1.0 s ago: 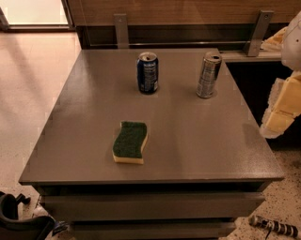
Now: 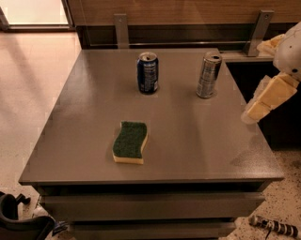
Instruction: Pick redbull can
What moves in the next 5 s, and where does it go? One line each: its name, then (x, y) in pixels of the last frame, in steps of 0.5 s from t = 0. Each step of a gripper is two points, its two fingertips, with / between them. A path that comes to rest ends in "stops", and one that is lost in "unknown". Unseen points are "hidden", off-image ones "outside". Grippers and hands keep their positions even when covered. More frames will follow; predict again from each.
robot gripper: (246, 119)/(259, 47) (227, 103)/(253, 46) (220, 93)/(254, 45) (218, 94)/(251, 57) (213, 95)/(241, 67) (208, 93)/(236, 63) (205, 92)/(233, 60) (201, 90)/(226, 56) (195, 86)/(217, 56) (196, 78)/(209, 63) (196, 75)/(206, 65)

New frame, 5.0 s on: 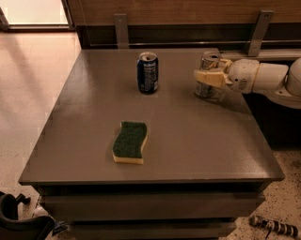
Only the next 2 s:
silver Red Bull can: (207, 75) (205, 75) (204, 75) (202, 63) (202, 49)
robot gripper: (196, 75)/(206, 65) (194, 74)/(204, 65) (192, 74)/(202, 64) (190, 63)/(200, 53) (190, 49)/(199, 38)

